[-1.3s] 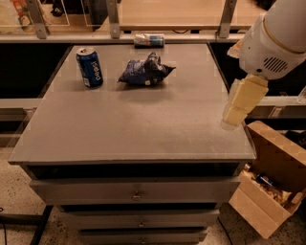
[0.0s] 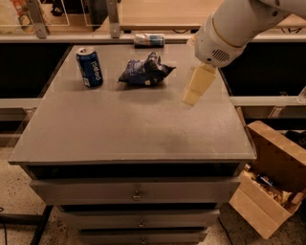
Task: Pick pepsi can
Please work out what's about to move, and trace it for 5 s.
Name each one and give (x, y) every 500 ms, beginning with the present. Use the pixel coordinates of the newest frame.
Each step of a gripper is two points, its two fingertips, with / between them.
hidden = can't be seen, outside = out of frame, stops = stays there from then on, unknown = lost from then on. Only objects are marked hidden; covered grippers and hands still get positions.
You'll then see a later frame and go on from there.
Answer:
blue Pepsi can: (90, 67) (90, 67) (91, 67) (91, 67) (90, 67) (90, 67) (90, 67) (88, 67) (73, 74) (69, 72) (67, 71)
robot gripper: (186, 106)/(185, 95) (161, 99)/(162, 88) (136, 92)/(138, 81) (116, 88)/(119, 76) (107, 89)/(110, 76) (99, 87)/(102, 75) (89, 88)/(92, 75) (79, 88)/(84, 74) (72, 83)/(76, 71) (68, 81)/(72, 69) (66, 78)/(70, 67)

